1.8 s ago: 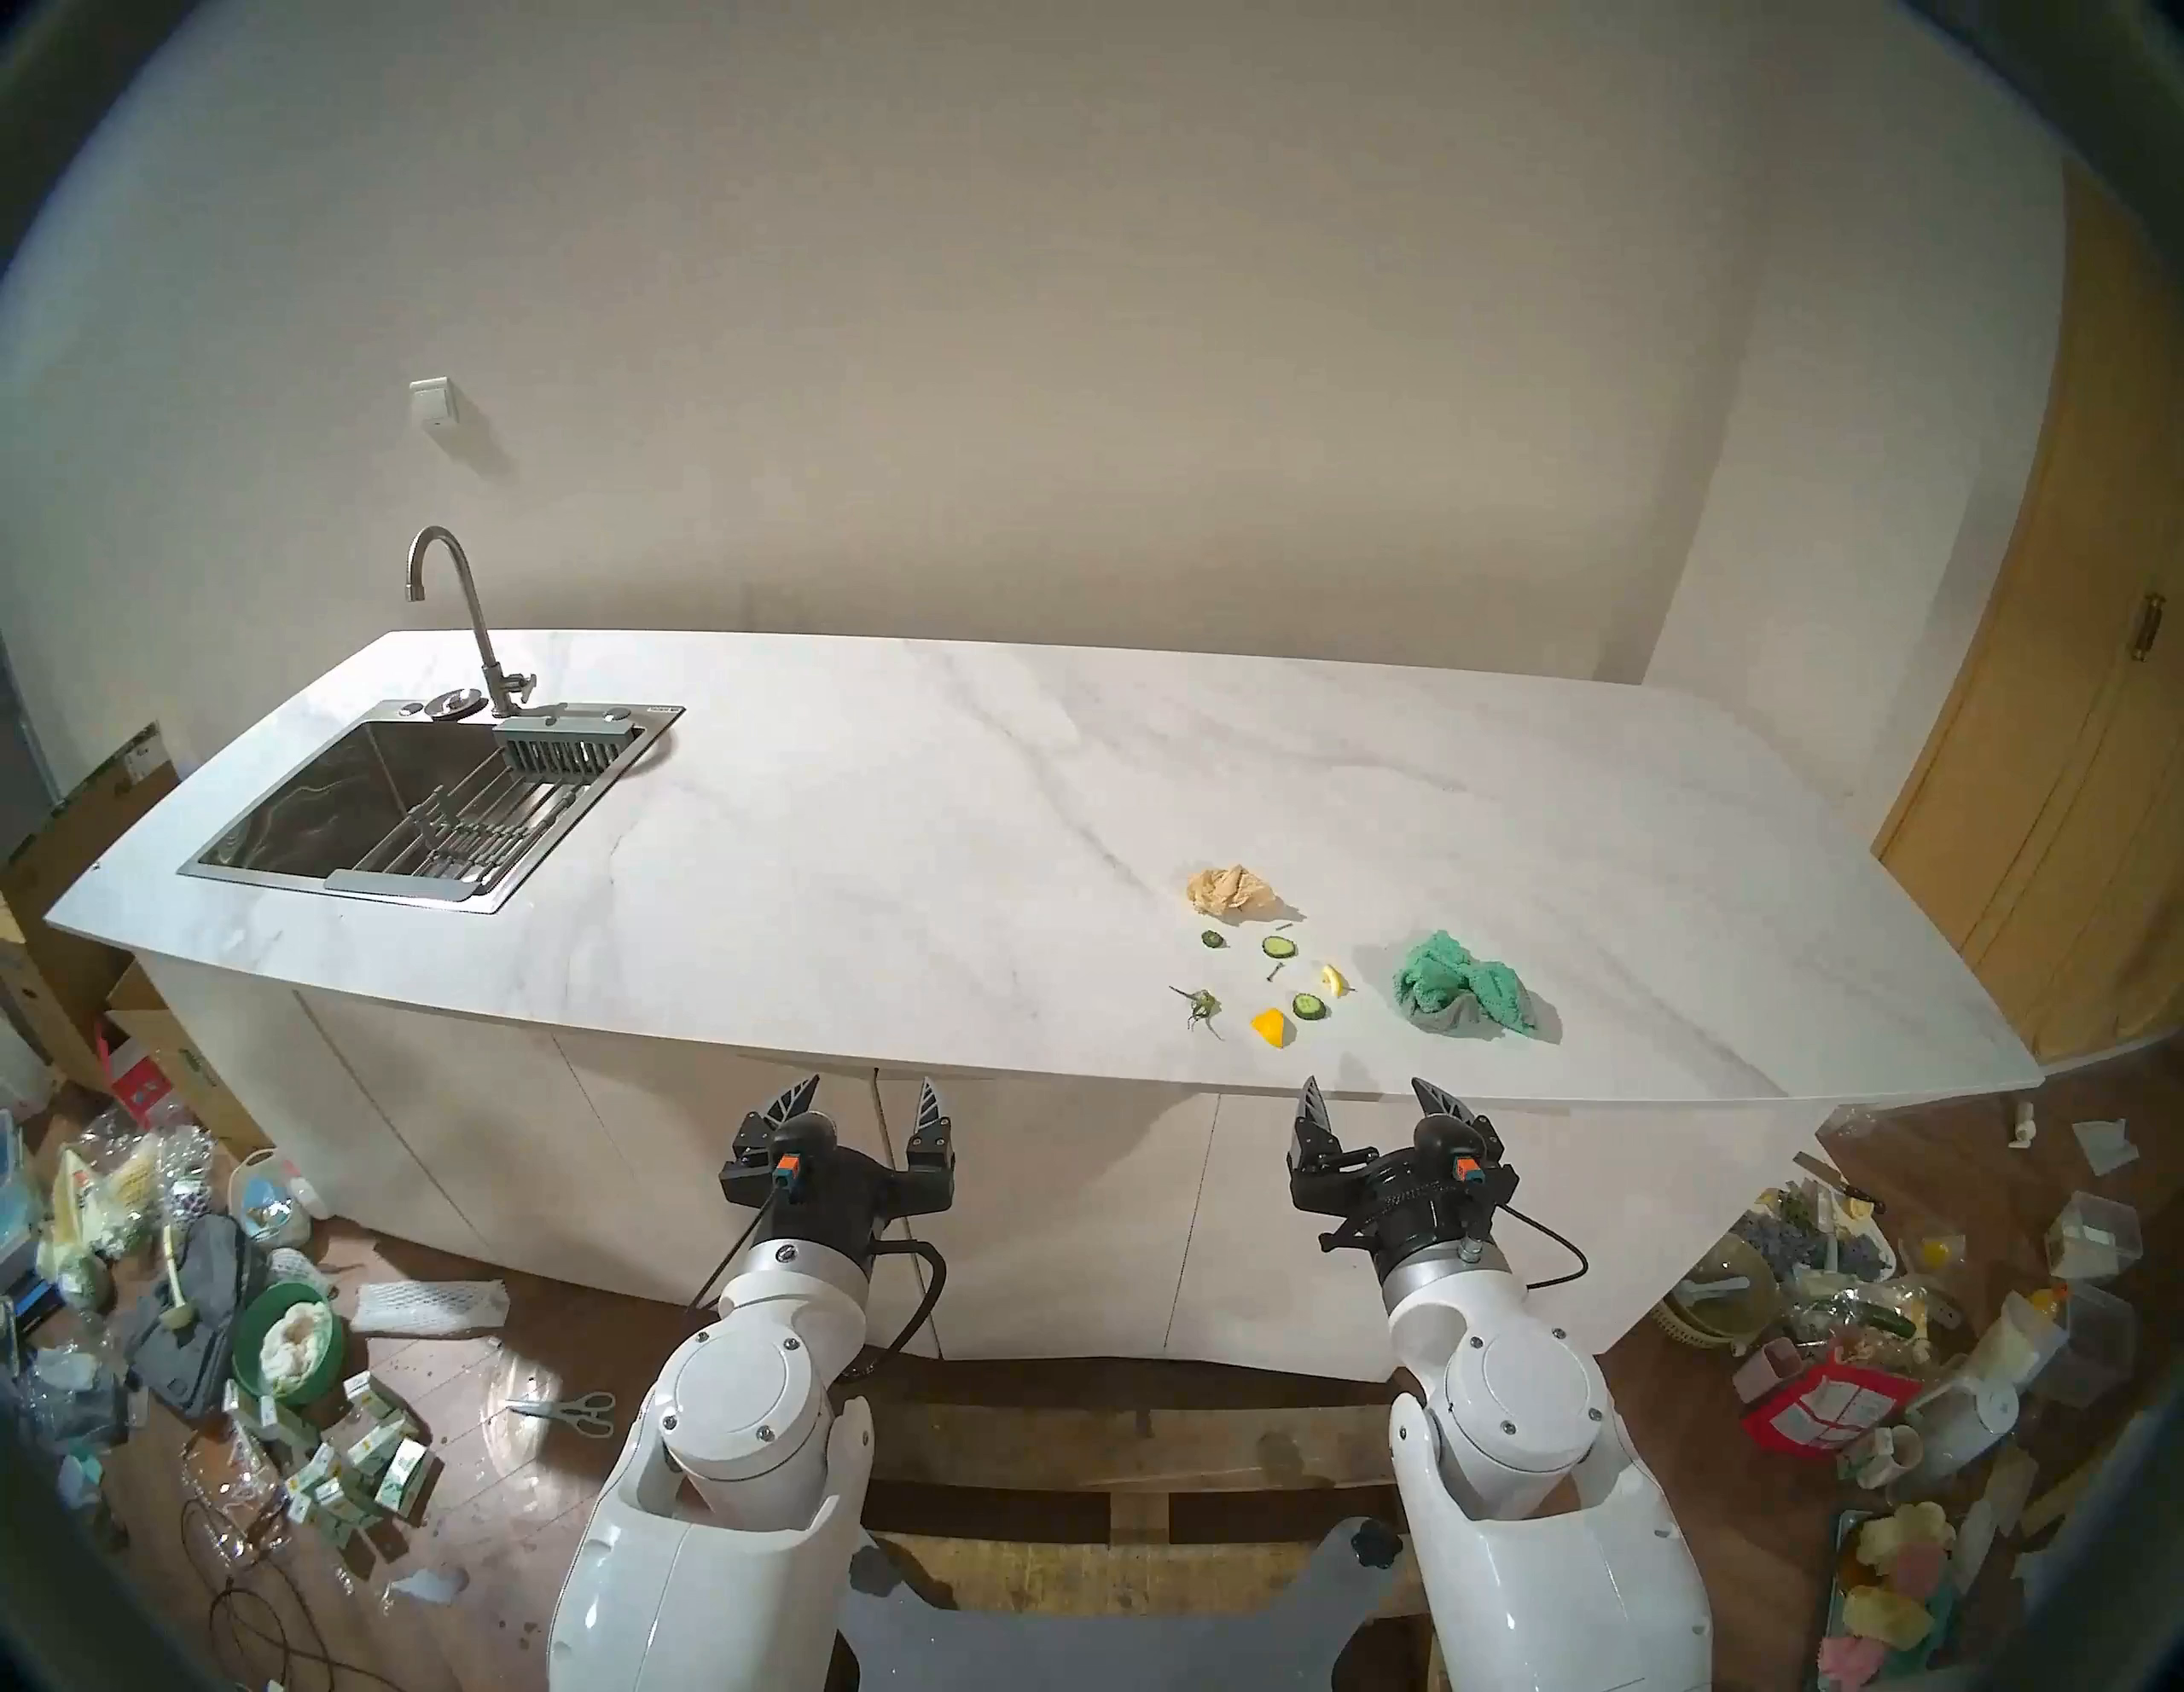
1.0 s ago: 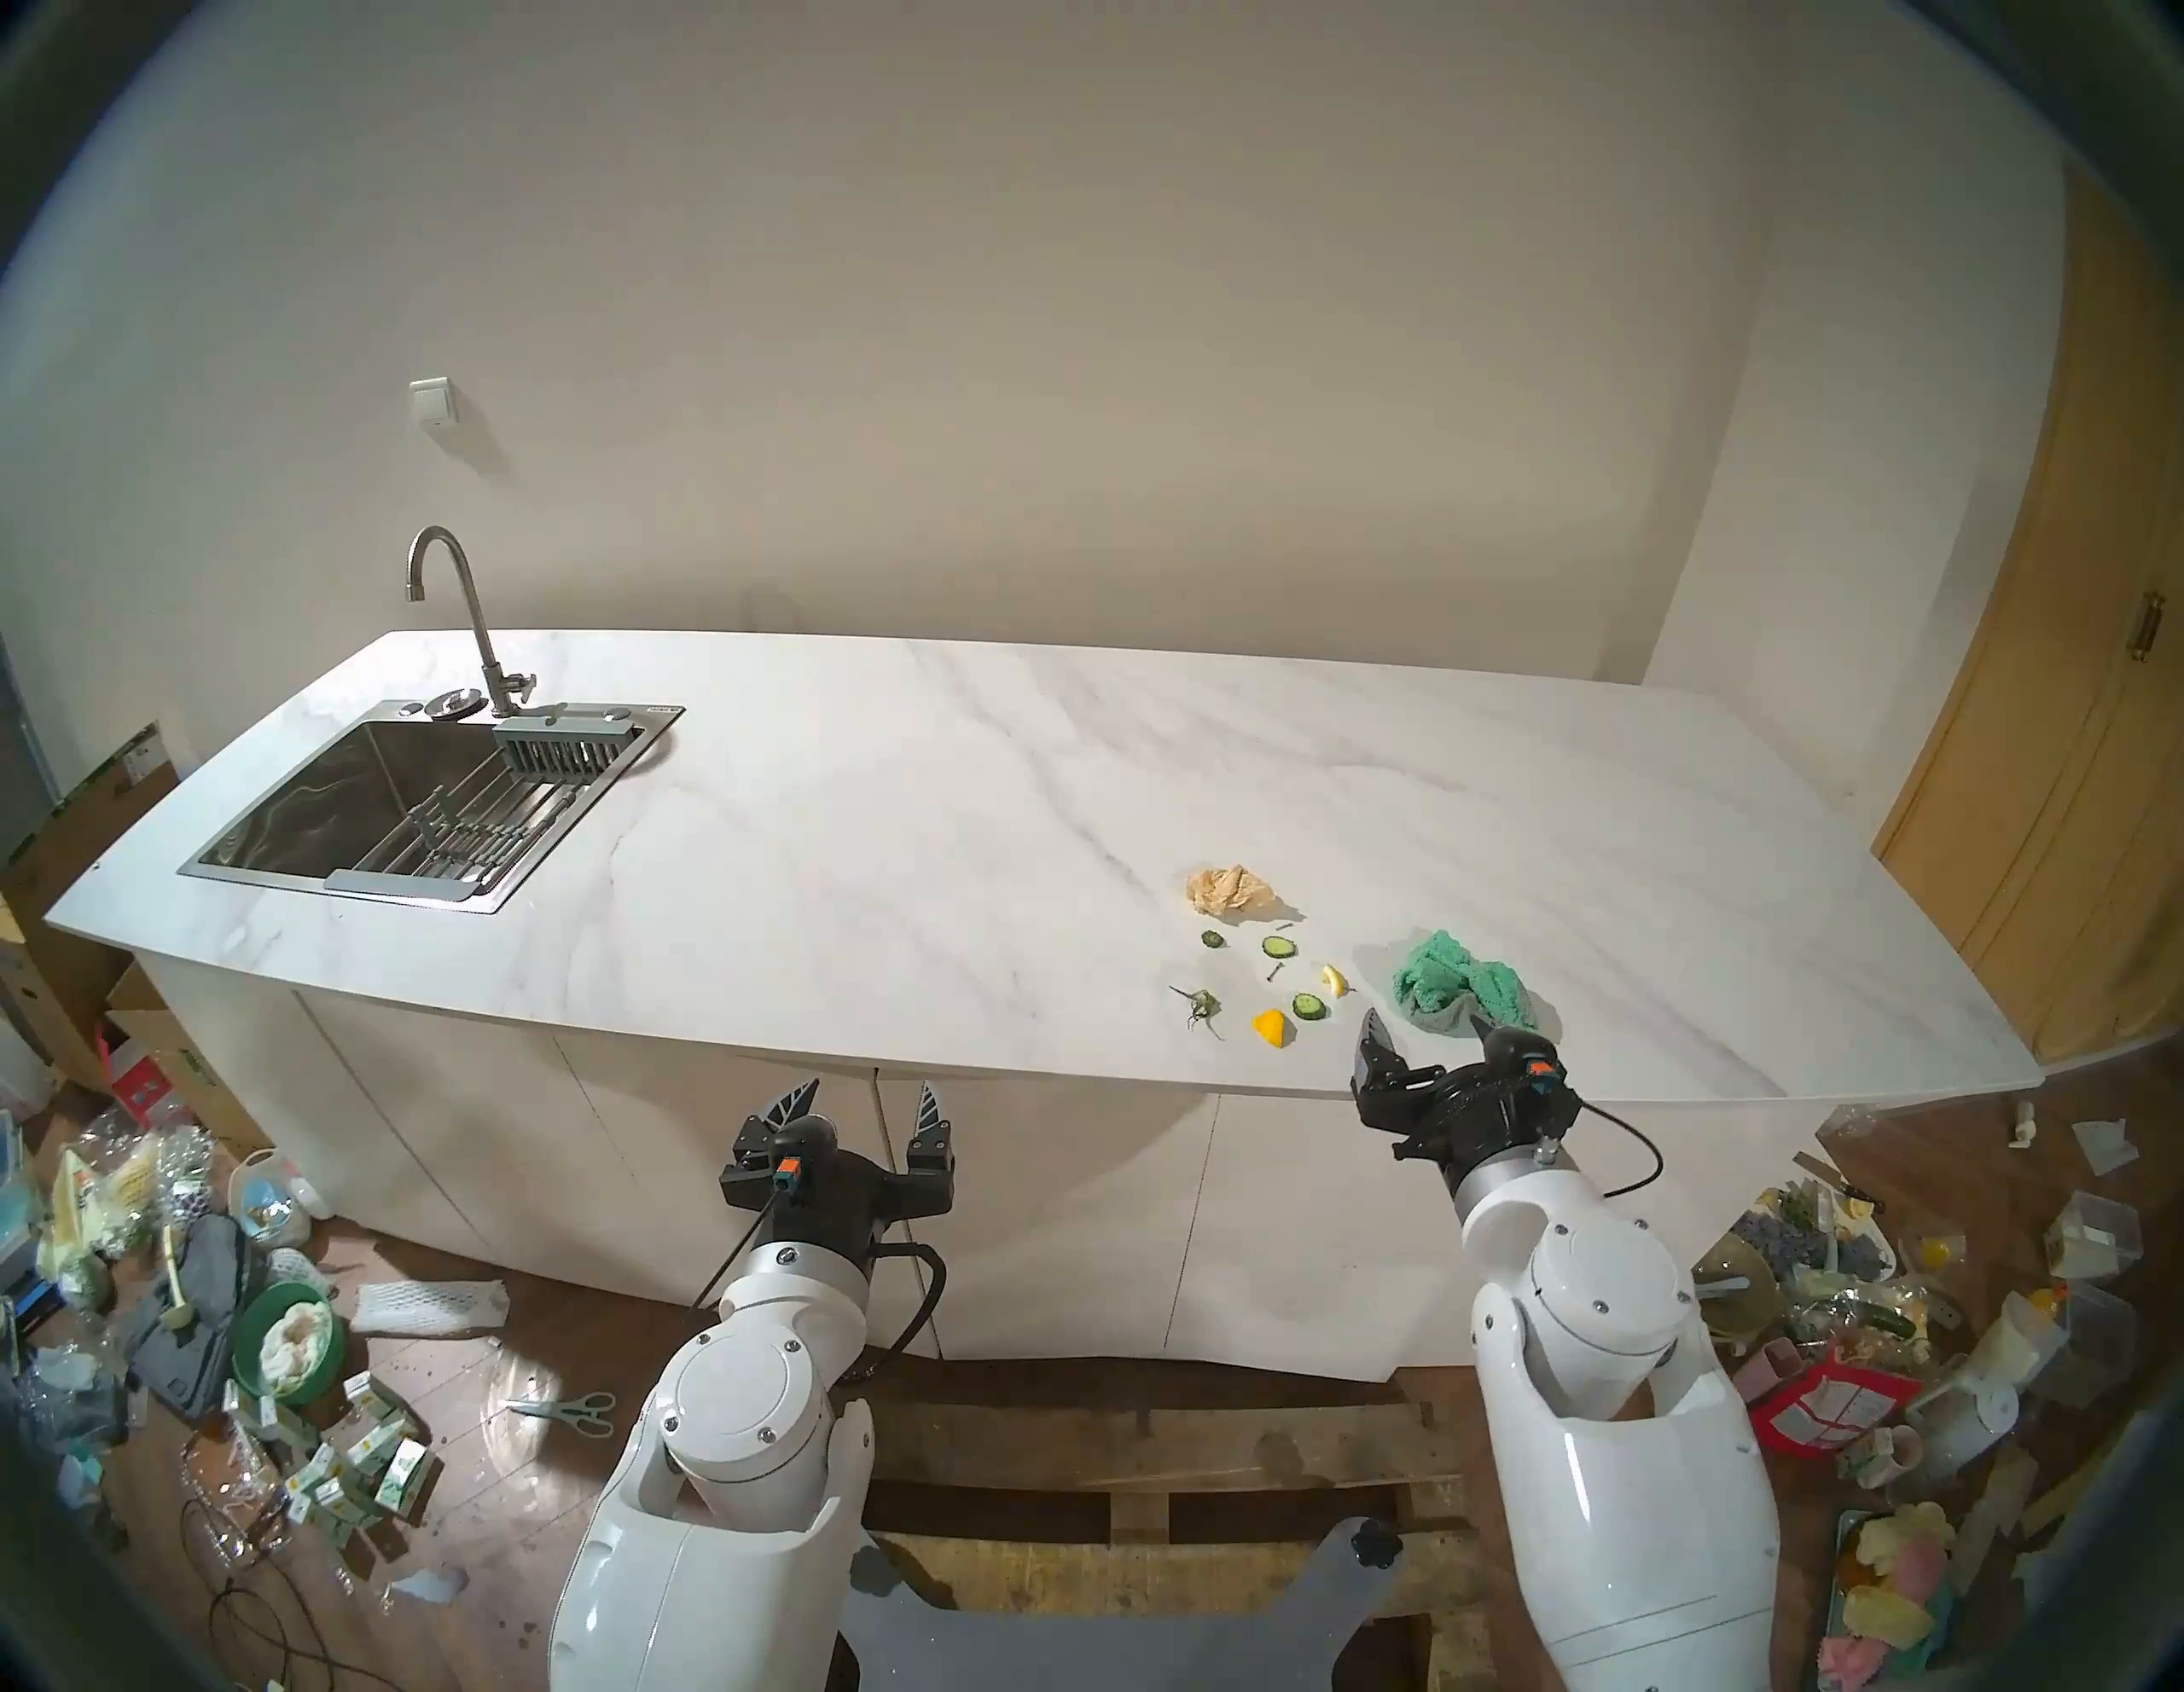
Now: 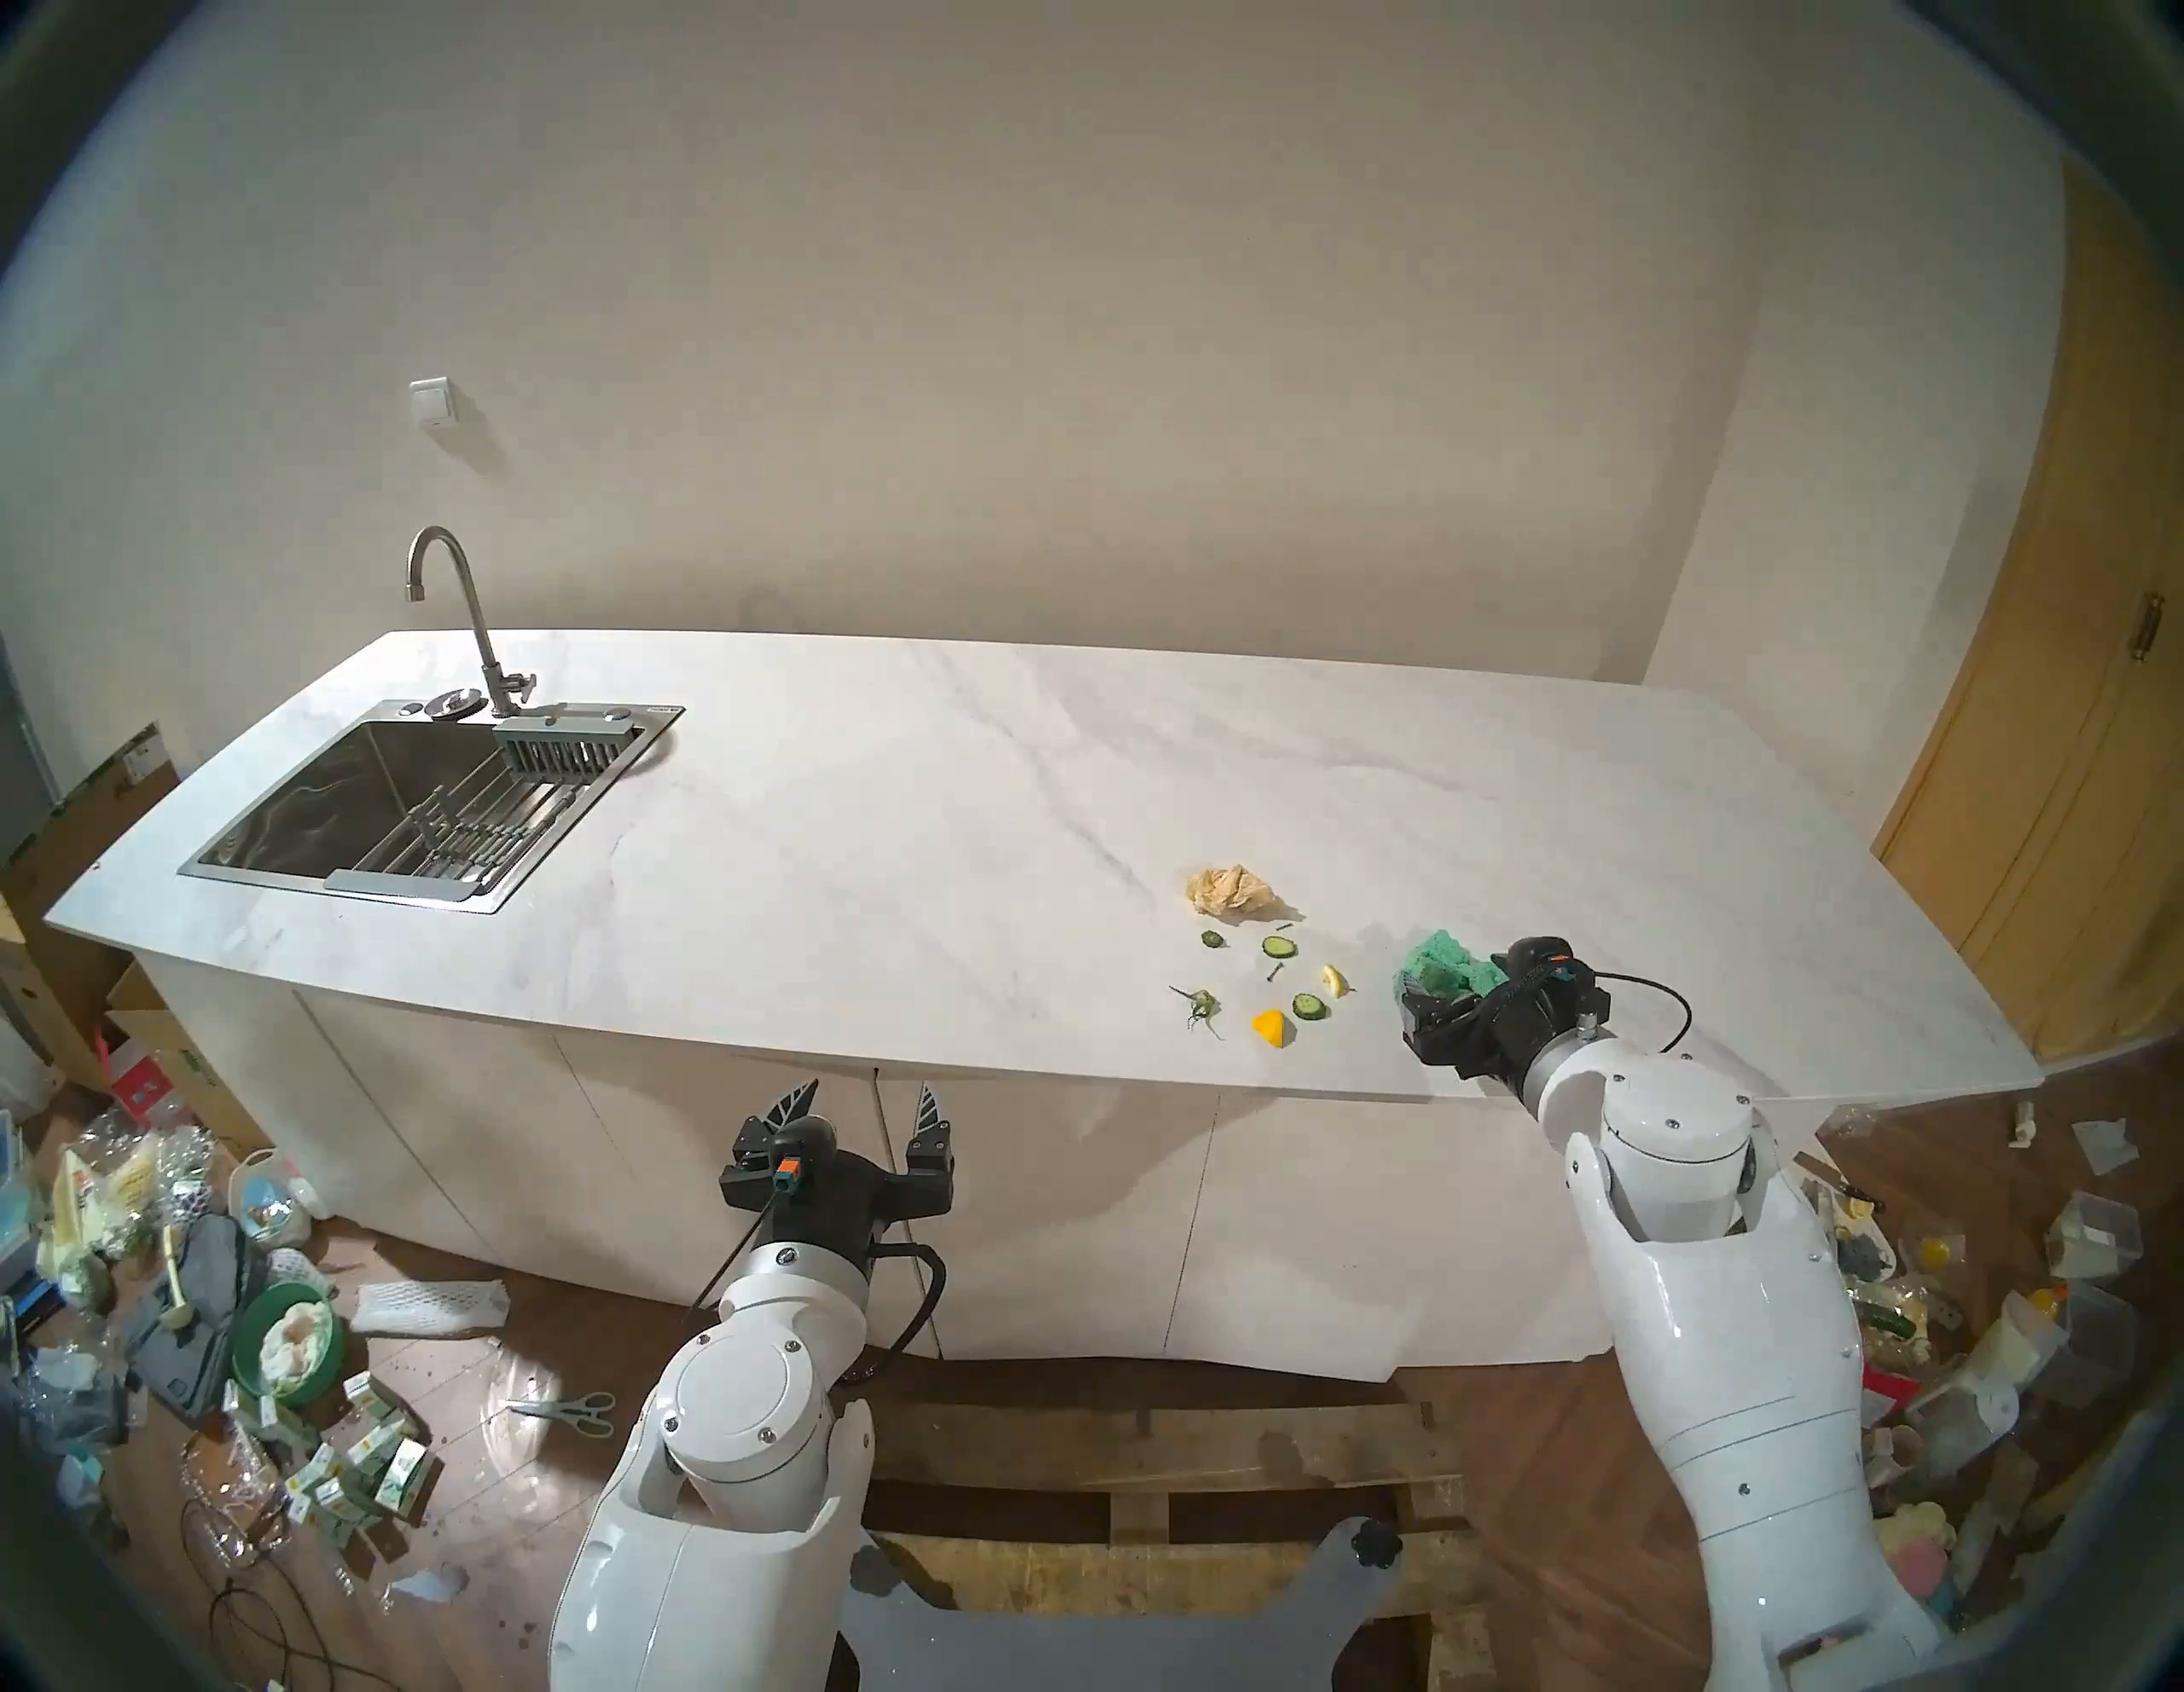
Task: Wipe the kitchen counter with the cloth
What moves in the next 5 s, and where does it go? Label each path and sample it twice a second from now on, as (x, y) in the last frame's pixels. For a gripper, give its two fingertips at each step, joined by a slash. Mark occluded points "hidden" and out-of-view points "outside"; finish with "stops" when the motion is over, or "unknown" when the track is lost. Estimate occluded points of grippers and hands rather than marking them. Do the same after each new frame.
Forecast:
green cloth: (1460, 986) (1460, 986) (1460, 986) (1458, 986) (1451, 982) (1452, 982) (1465, 997) (1437, 1005) (1355, 993) (1222, 979) (1162, 953)
orange-yellow peel piece: (1270, 1027) (1270, 1027) (1270, 1027) (1270, 1027) (1270, 1027) (1270, 1027) (1270, 1027) (1270, 1027) (1270, 1027) (1194, 1023) (1163, 1026)
cucumber slice: (1307, 1006) (1307, 1006) (1307, 1006) (1307, 1006) (1307, 1006) (1307, 1006) (1307, 1006) (1307, 1006) (1304, 1006) (1177, 993) (1118, 976)
green vegetable stem: (1198, 1003) (1198, 1003) (1198, 1003) (1198, 1003) (1198, 1003) (1198, 1003) (1198, 1003) (1198, 1003) (1198, 1003) (1157, 1010) (1128, 1010)
robot's right gripper: (1486, 967)/(1401, 986) (1527, 958)/(1451, 984) (1497, 976)/(1432, 1012) (1509, 963)/(1449, 1001) (1485, 992)/(1454, 1015) (1464, 1003)/(1462, 1005) (1488, 1012)/(1486, 1014) (1471, 1053)/(1468, 1055) (1373, 1028)/(1371, 1030) (1238, 1015)/(1236, 1017) (1167, 987)/(1164, 989)

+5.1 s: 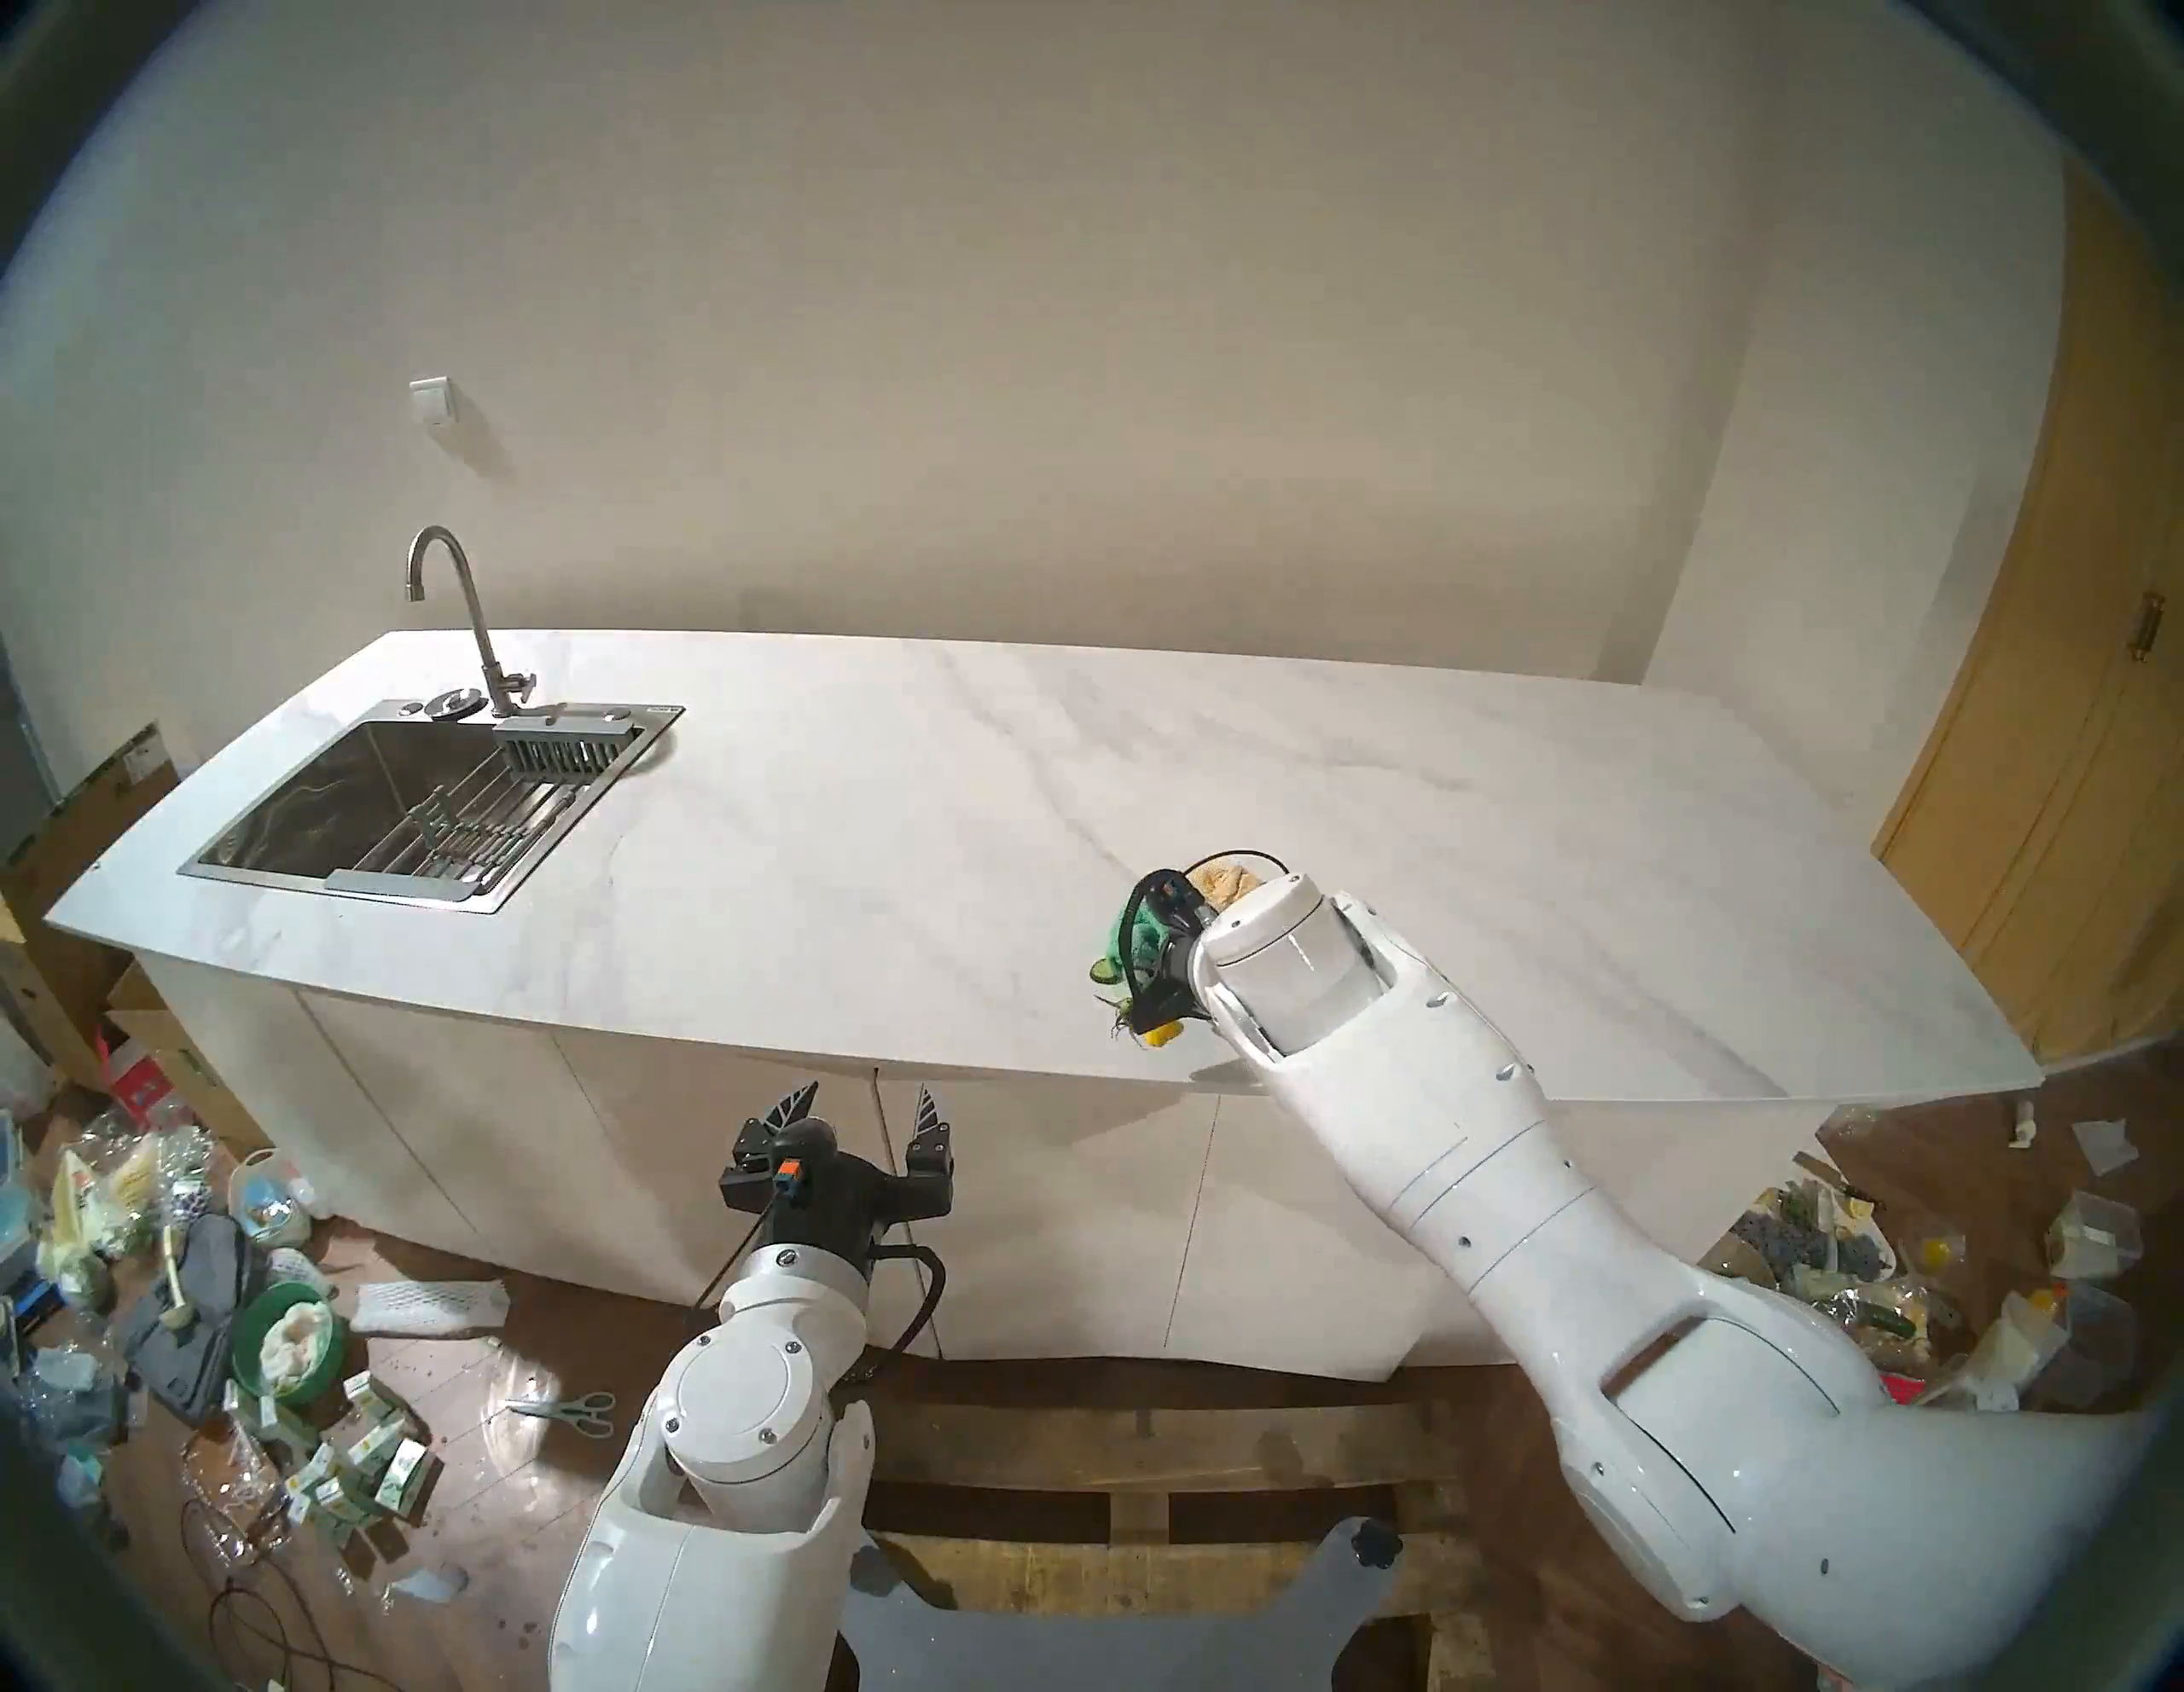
green cloth: (1150, 948) (1113, 928) (1184, 865) (1266, 831) (1291, 839) (1306, 847) (1274, 881) (1196, 903) (1126, 918) (1143, 905) (1197, 873)
crumpled tan scrap: (1232, 894) (1232, 894) hidden (1232, 894) (1232, 894) (1231, 894) (1213, 895) (1152, 903) (1096, 920) stops
small lemon wedge: hidden hidden (1126, 918) (1126, 918) (1126, 918) (1126, 918) (1124, 918) (1114, 921) (1066, 946) stops
robot's right gripper: (1164, 978)/(1161, 980) (1129, 955)/(1127, 957) (1206, 894)/(1204, 897) (1286, 840)/(1284, 842) (1308, 863)/(1305, 865) (1334, 856)/(1331, 858) (1302, 905)/(1300, 907) (1212, 912)/(1210, 915) (1138, 936)/(1136, 939) (1168, 928)/(1166, 931) (1176, 856)/(1173, 859)

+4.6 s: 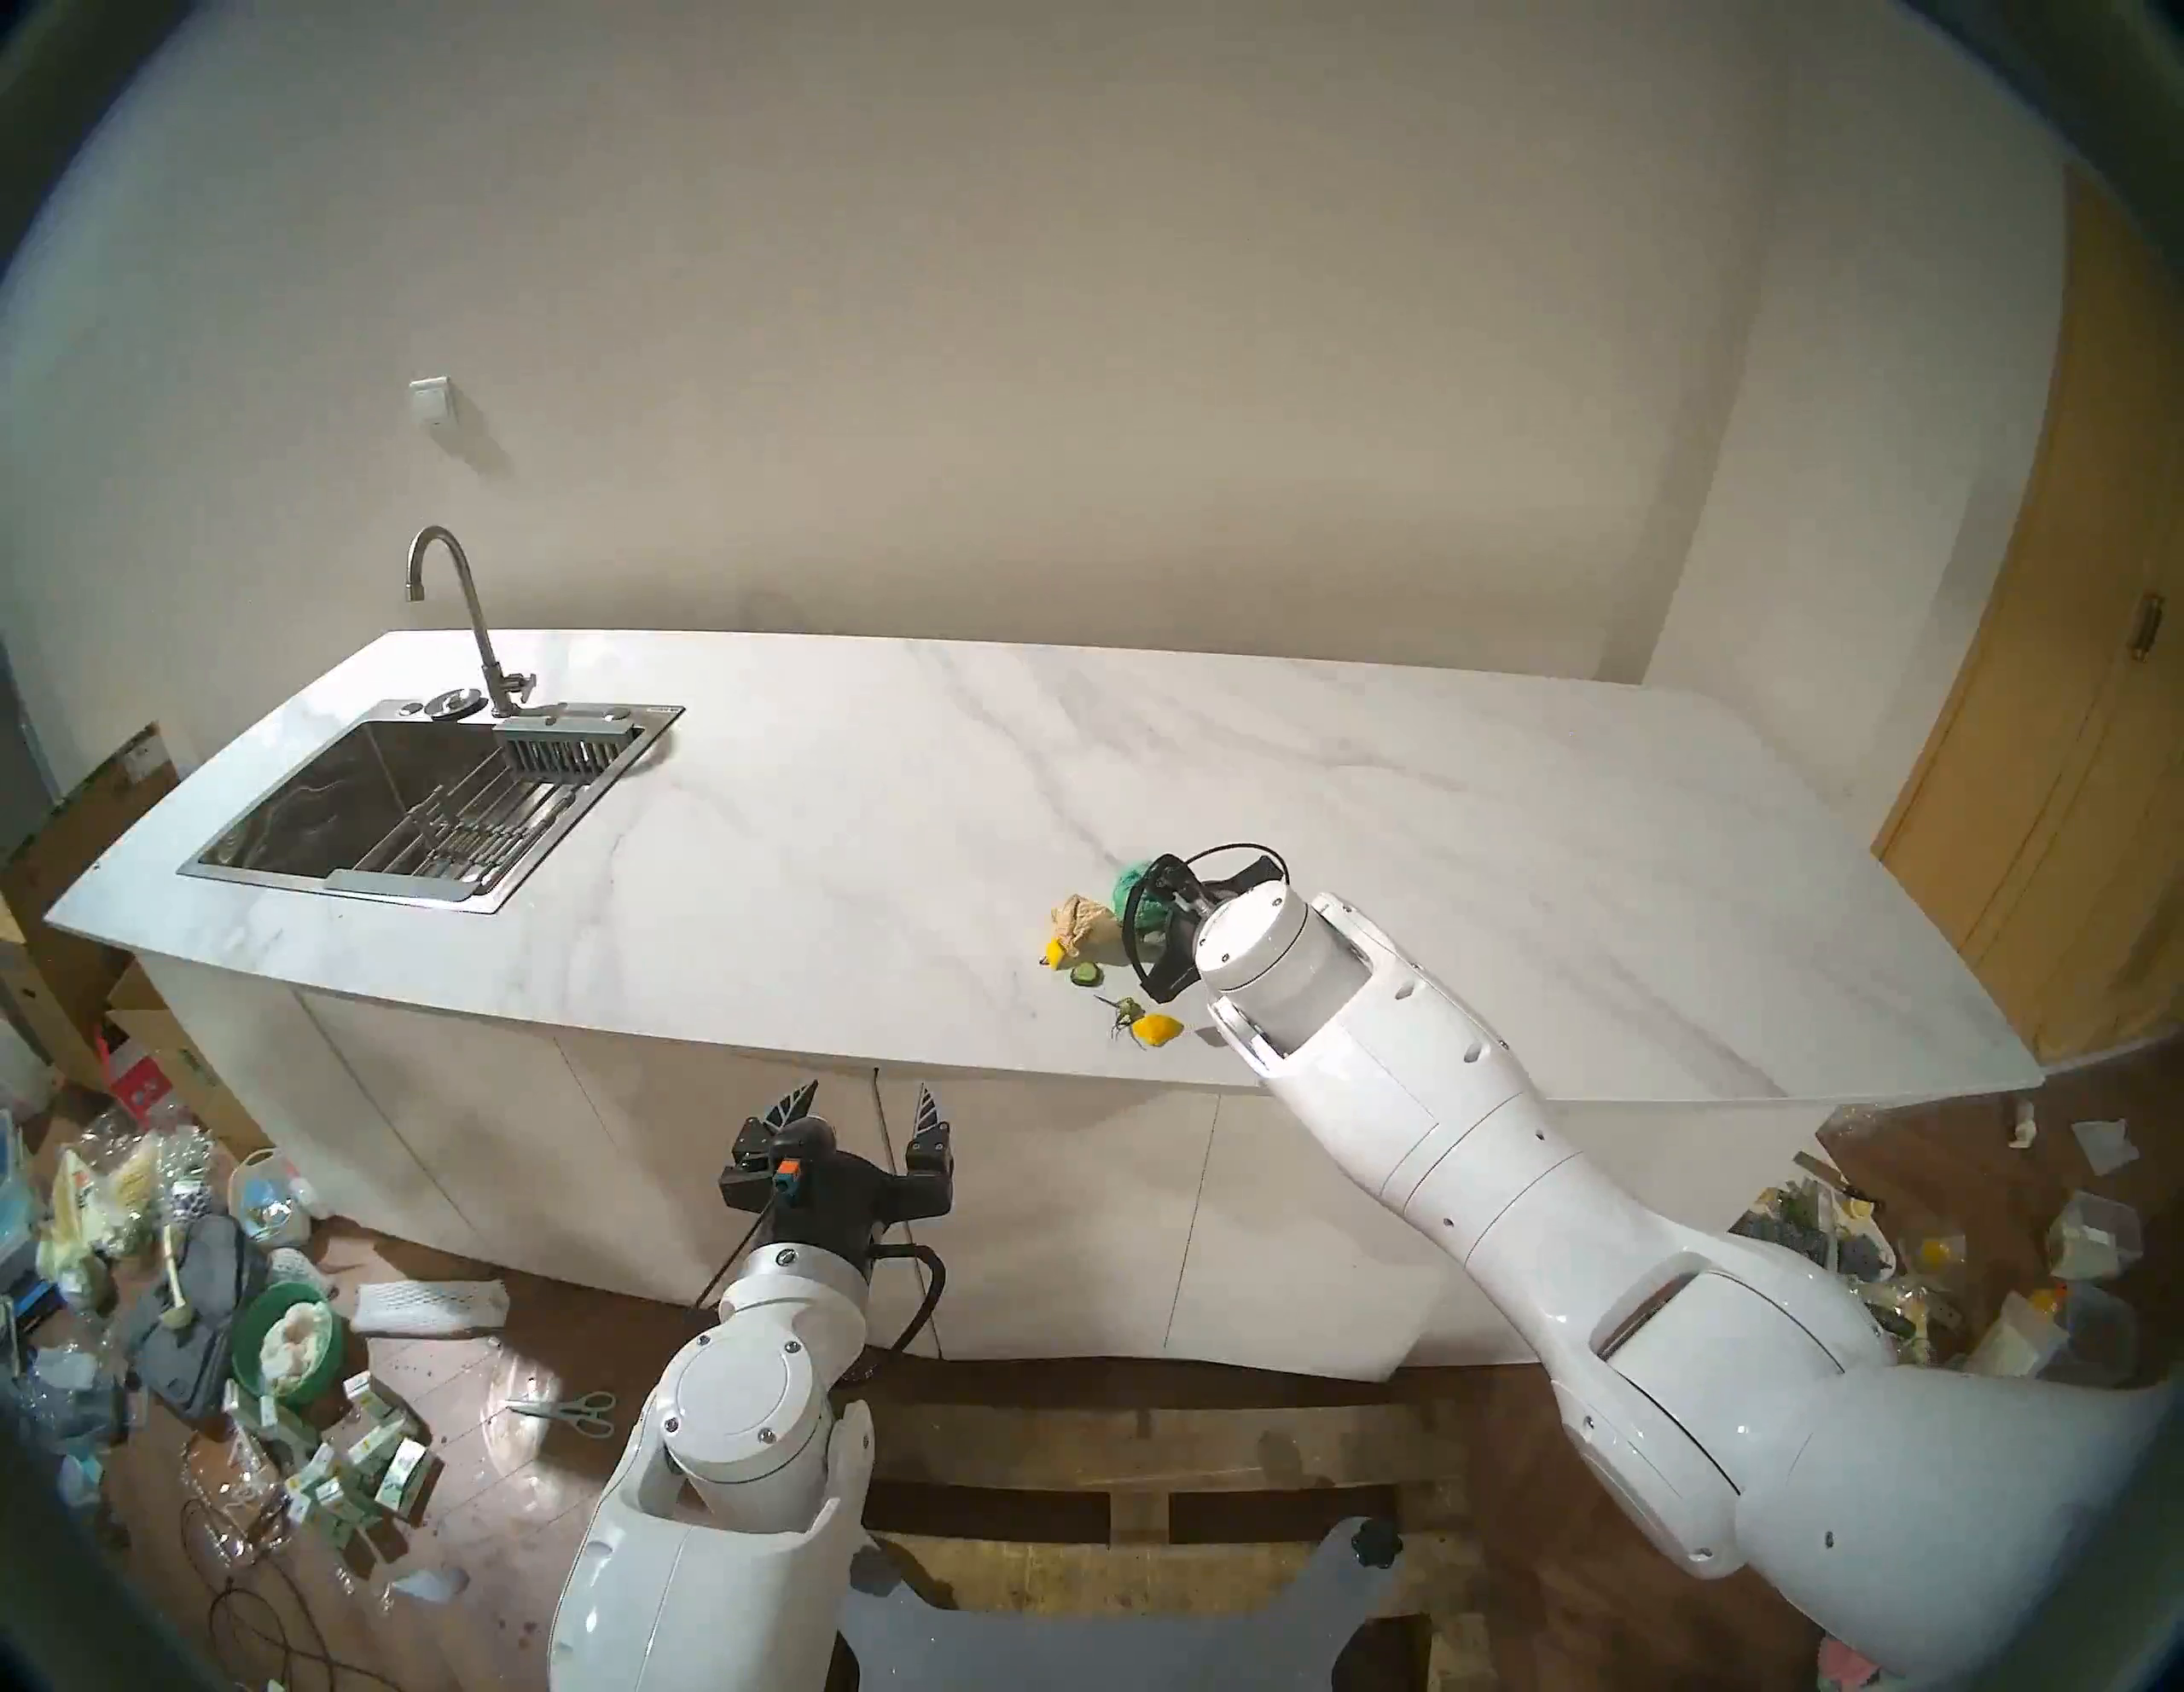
green cloth: (1150, 901) (1208, 866) (1266, 831) (1316, 855) (1322, 909) (1293, 922) (1232, 930) (1177, 940) (1142, 939) (1112, 935) (1123, 915)
cucumber slice: hidden hidden (1263, 938) (1263, 938) (1257, 938) (1242, 938) (1184, 935) hidden hidden hidden hidden
robot's right gripper: (1175, 919)/(1172, 921) (1185, 842)/(1182, 845) (1282, 819)/(1279, 822) (1347, 852)/(1345, 855) (1352, 940)/(1350, 943) (1317, 954)/(1316, 957) (1253, 960)/(1252, 963) (1196, 982)/(1195, 985) (1154, 981)/(1153, 984) (1118, 970)/(1116, 973) (1179, 938)/(1178, 941)

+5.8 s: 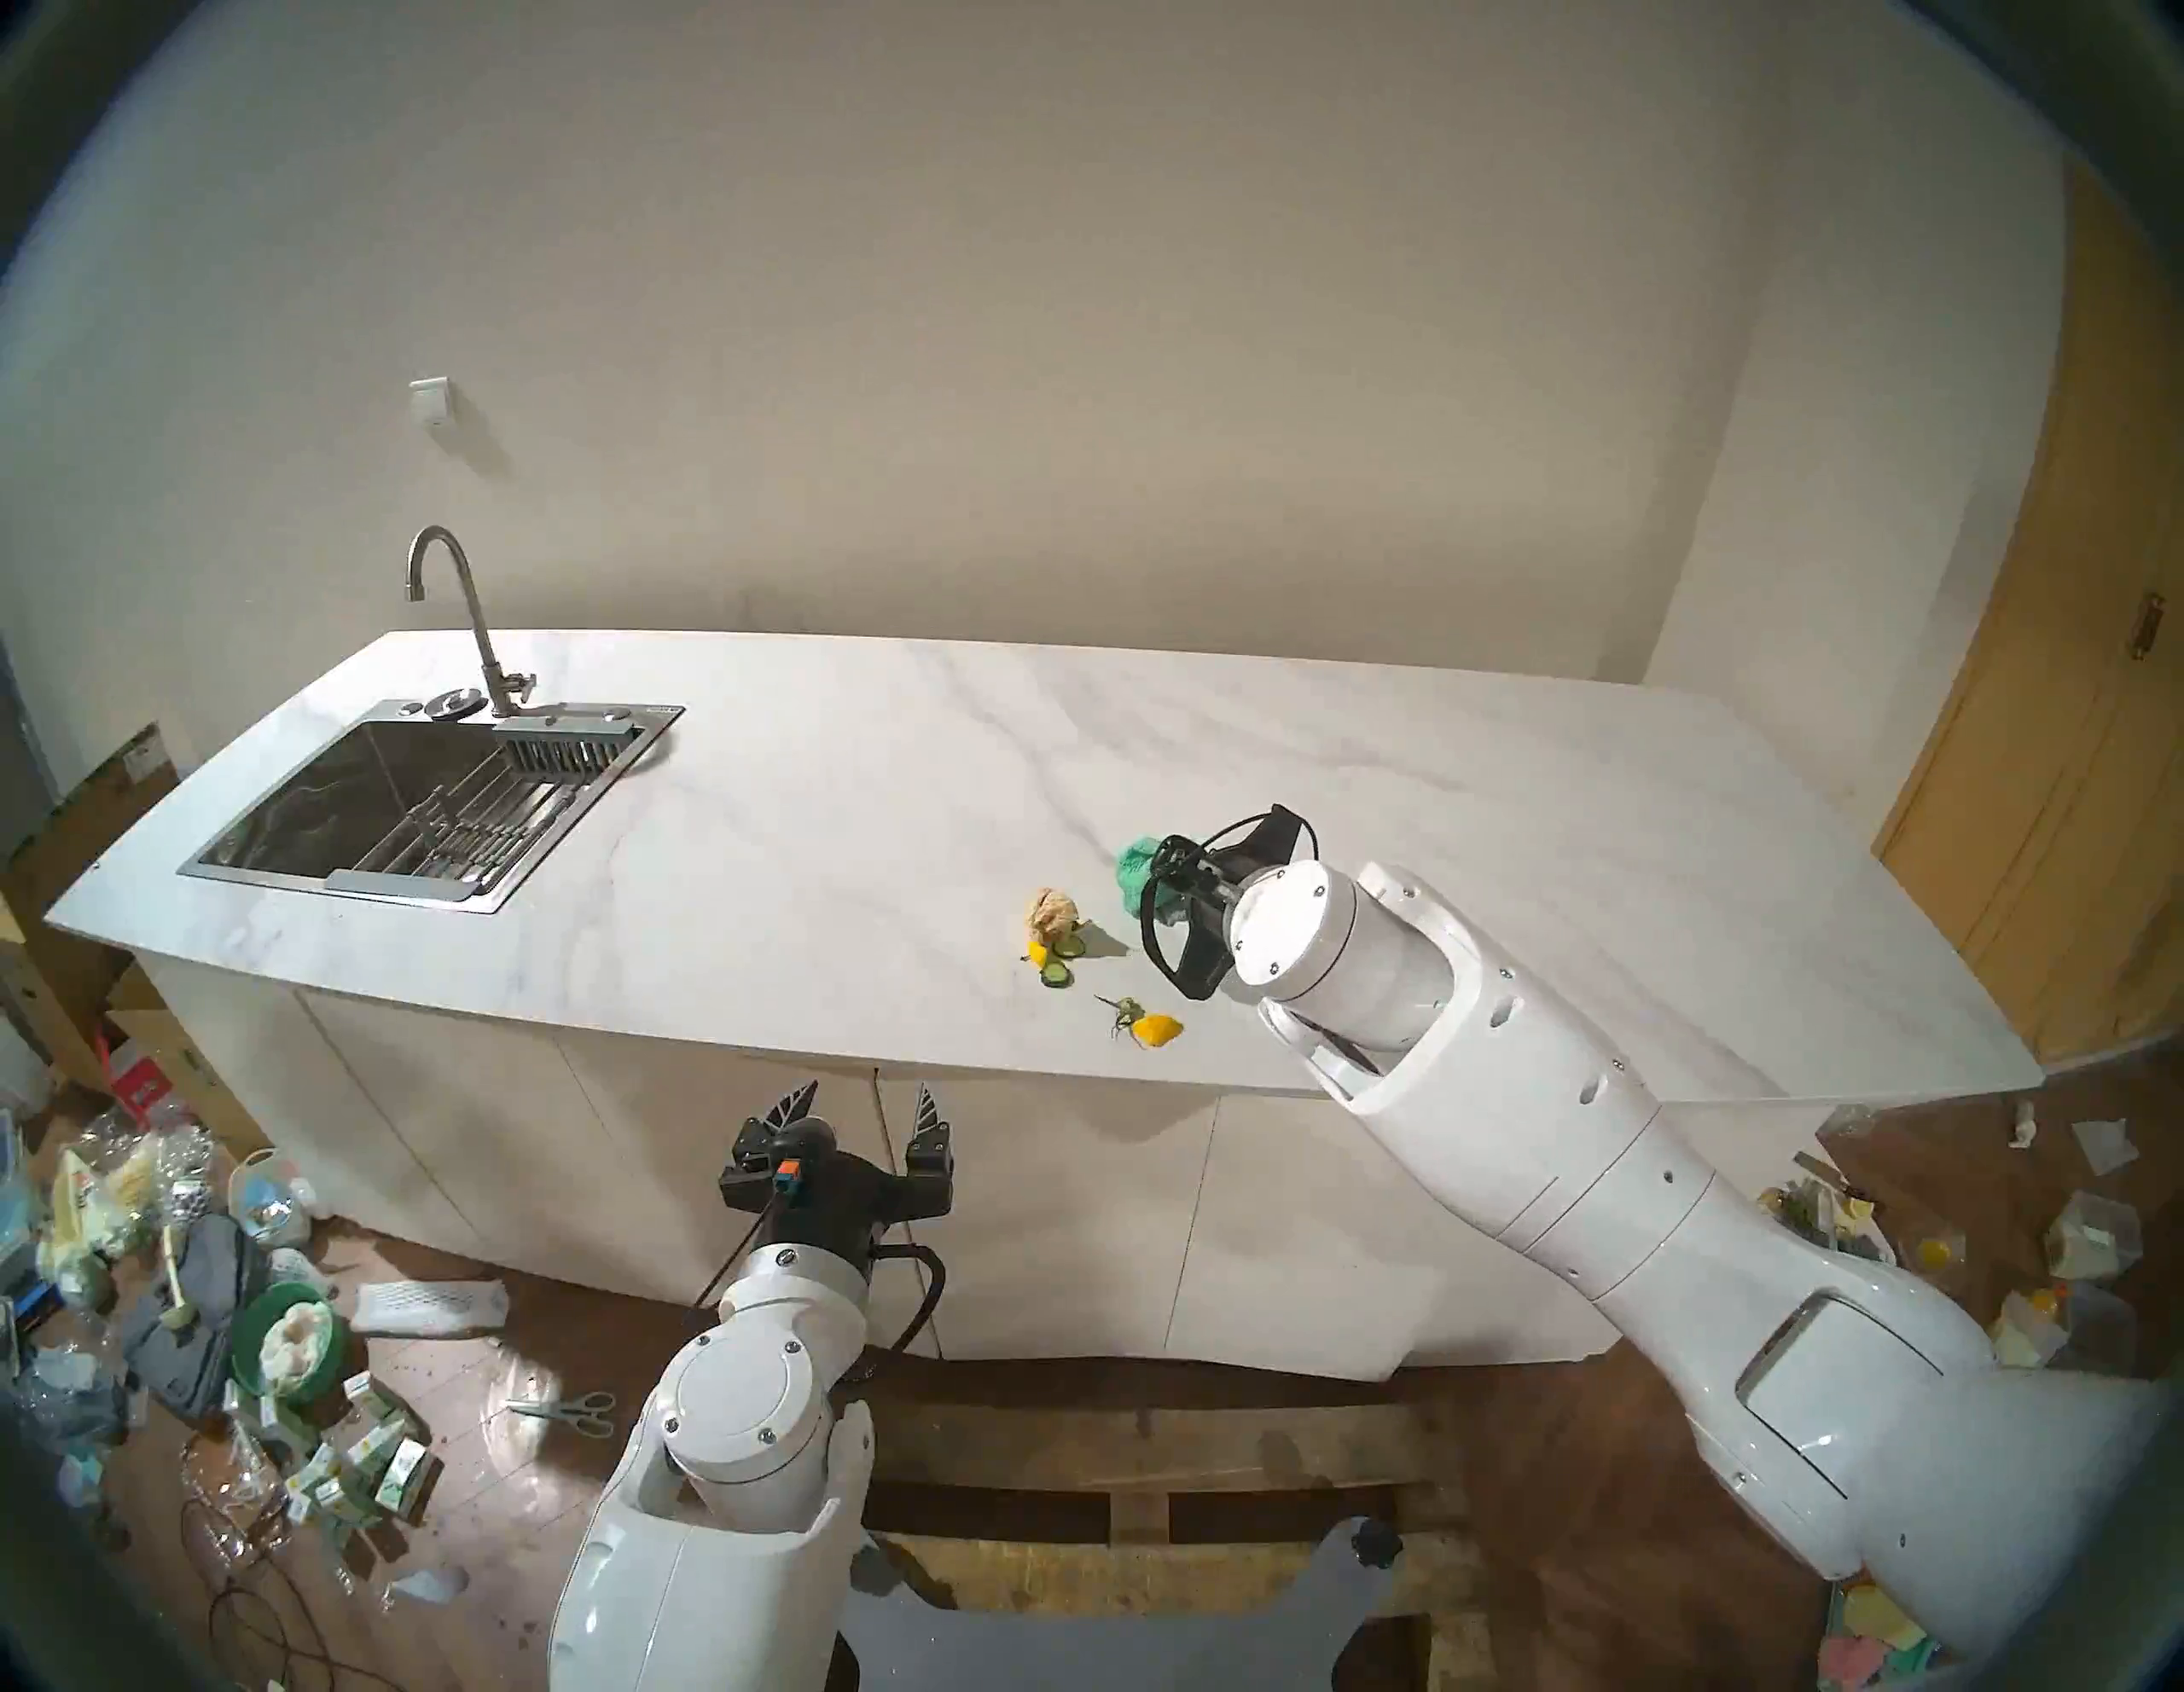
green cloth: (1157, 877) (1189, 920) (1218, 973) (1239, 1010) (1221, 1019) (1180, 1017) (1133, 999) (1110, 968) (1112, 954) (1170, 958) (1246, 925)
orange-yellow peel piece: (1157, 1027) (1157, 1027) (1157, 1027) (1157, 1027) (1148, 1025) (1132, 1021) hidden hidden hidden (1068, 965) (1068, 965)
green vegetable stem: (1123, 1010) (1123, 1010) (1123, 1010) (1123, 1010) (1120, 1009) (1115, 1007) (1085, 993) hidden hidden (1044, 959) (1044, 959)
robot's right gripper: (1187, 882)/(1185, 885) (1224, 898)/(1223, 901) (1257, 966)/(1255, 969) (1279, 1014)/(1277, 1018) (1261, 1037)/(1259, 1040) (1220, 1033)/(1218, 1037) (1157, 1040)/(1156, 1044) (1122, 1001)/(1121, 1005) (1117, 976)/(1115, 979) (1188, 999)/(1186, 1002) (1273, 935)/(1271, 938)

